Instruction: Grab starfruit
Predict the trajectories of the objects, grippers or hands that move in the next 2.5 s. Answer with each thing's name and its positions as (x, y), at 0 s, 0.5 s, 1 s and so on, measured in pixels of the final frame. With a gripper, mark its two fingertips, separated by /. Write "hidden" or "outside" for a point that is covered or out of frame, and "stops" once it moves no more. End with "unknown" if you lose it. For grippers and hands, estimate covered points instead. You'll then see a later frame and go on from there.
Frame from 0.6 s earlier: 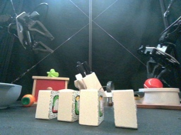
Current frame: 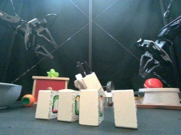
left gripper: (56, 47)/(52, 57) (50, 57)/(43, 63) (53, 55)/(44, 59) (56, 68)/(46, 69) (58, 75)/(47, 76) (57, 76)/(47, 76)
right gripper: (140, 75)/(143, 77) (132, 68)/(134, 71) (130, 66)/(131, 69) (130, 66)/(132, 70) (131, 67)/(132, 71) (131, 68)/(133, 71)

